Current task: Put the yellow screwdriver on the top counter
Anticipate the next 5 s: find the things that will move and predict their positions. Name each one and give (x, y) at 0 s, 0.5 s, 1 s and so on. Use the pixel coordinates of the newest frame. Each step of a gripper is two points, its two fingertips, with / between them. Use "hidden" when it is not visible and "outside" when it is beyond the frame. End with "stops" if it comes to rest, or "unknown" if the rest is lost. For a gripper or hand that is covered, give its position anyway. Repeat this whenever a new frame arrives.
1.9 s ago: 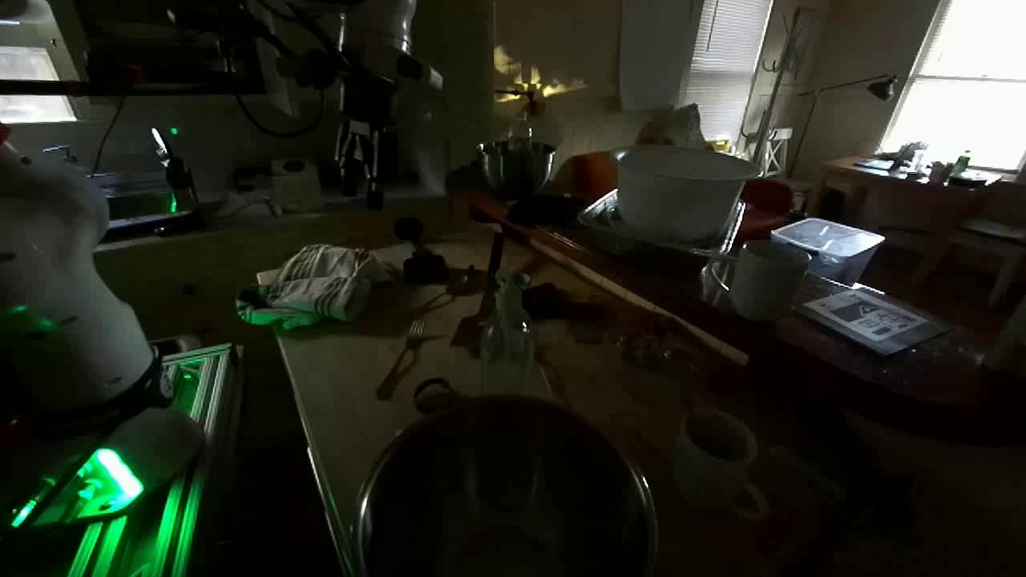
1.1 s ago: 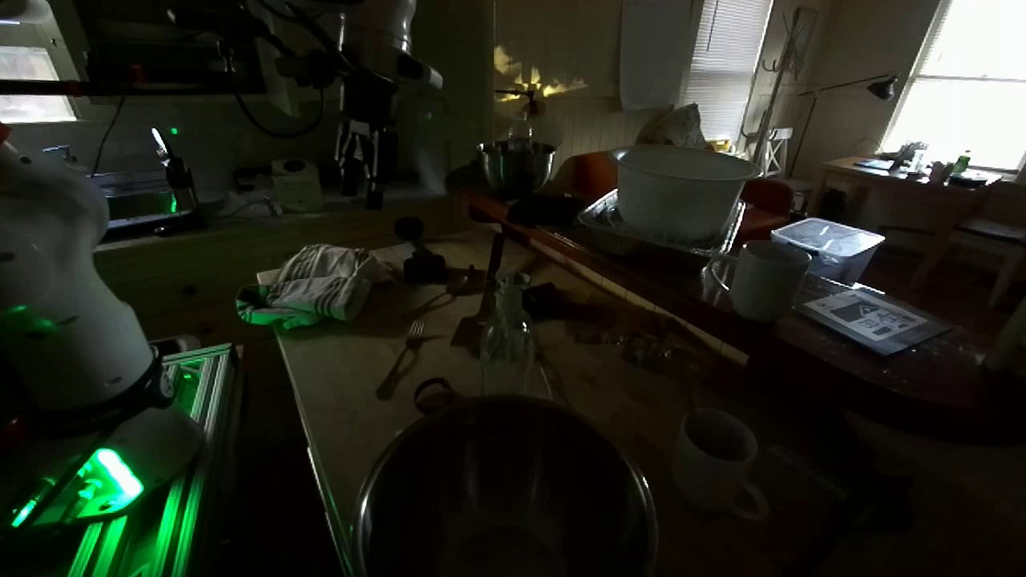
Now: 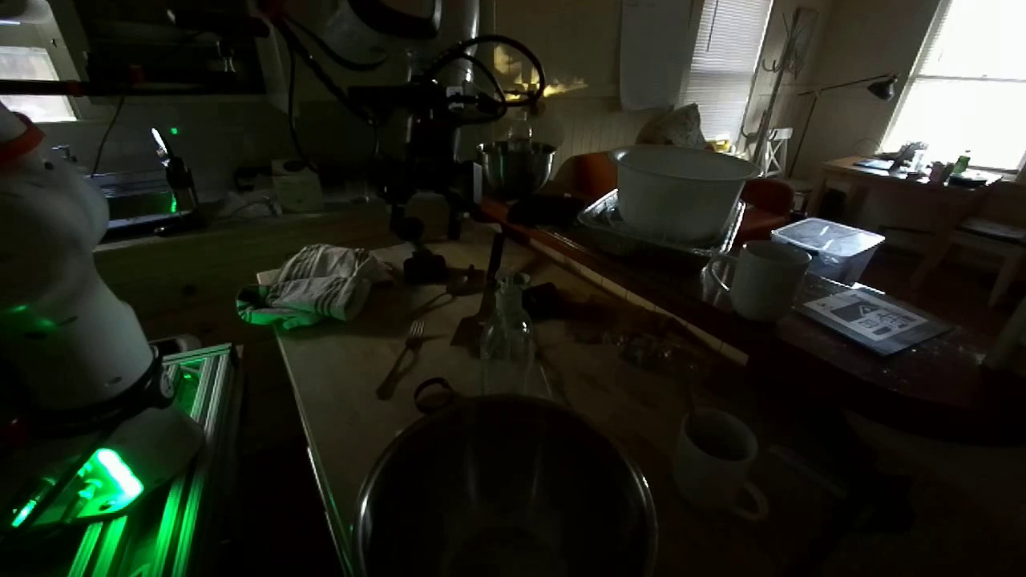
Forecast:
gripper: (453, 239)/(399, 233) (525, 225)/(473, 231) (542, 223)/(497, 230) (536, 221)/(493, 229) (516, 226)/(475, 235) (515, 239)/(474, 247) (516, 254)/(474, 258) (516, 276)/(474, 280) (512, 274)/(471, 278) (512, 289)/(477, 293) (517, 293)/(483, 299)

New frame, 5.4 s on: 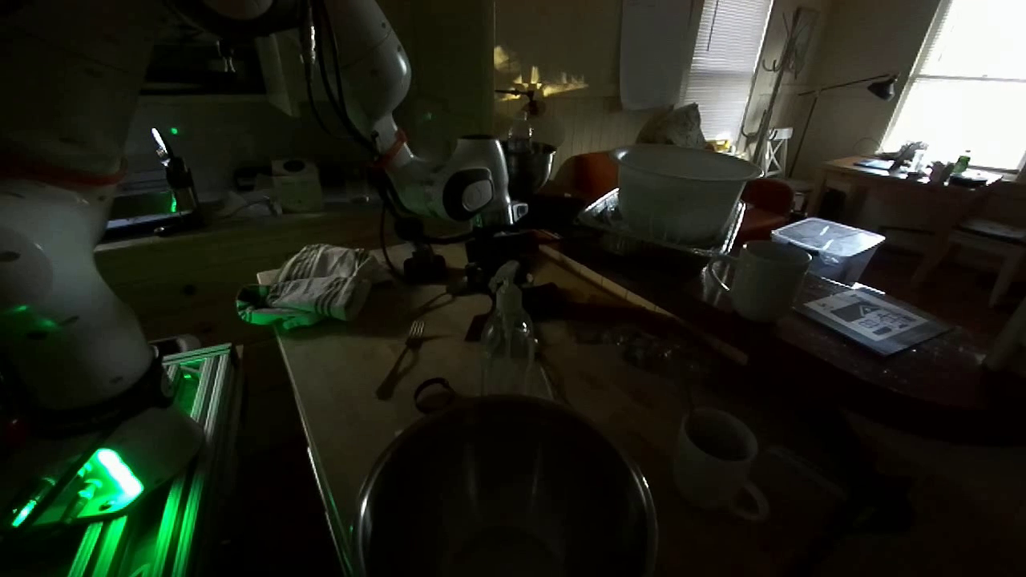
gripper: (512, 300)/(494, 303) (505, 295)/(492, 297) (492, 263)/(479, 266) (482, 245)/(469, 248) (485, 211)/(471, 215) (473, 222)/(460, 226) (482, 256)/(450, 265) (481, 262)/(445, 271) (475, 267)/(441, 278) (483, 275)/(462, 283) (476, 277)/(469, 280)

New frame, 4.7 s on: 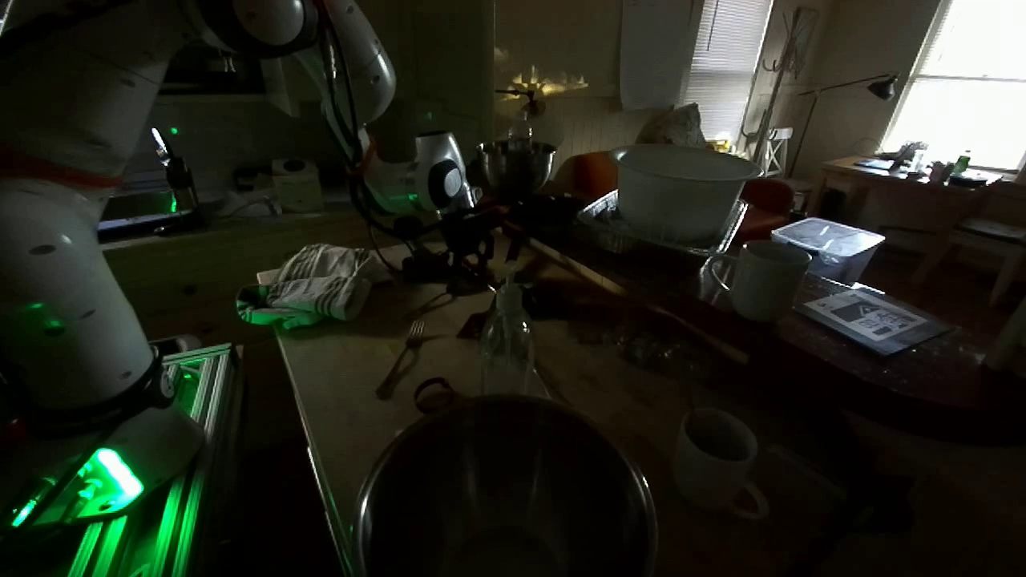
yellow screwdriver: (471, 274) (473, 271) (475, 254) (477, 237) (481, 218) (496, 193) (522, 168) (551, 187) (556, 198) (555, 205) (554, 210)
gripper: (481, 275)/(469, 281) (469, 277)/(468, 277) (480, 258)/(480, 258) (477, 256)/(477, 256) (478, 217)/(478, 217) (494, 194)/(494, 194) (511, 182)/(511, 182) (547, 197)/(547, 197) (557, 193)/(557, 193) (571, 203)/(566, 205) (581, 187)/(562, 197)

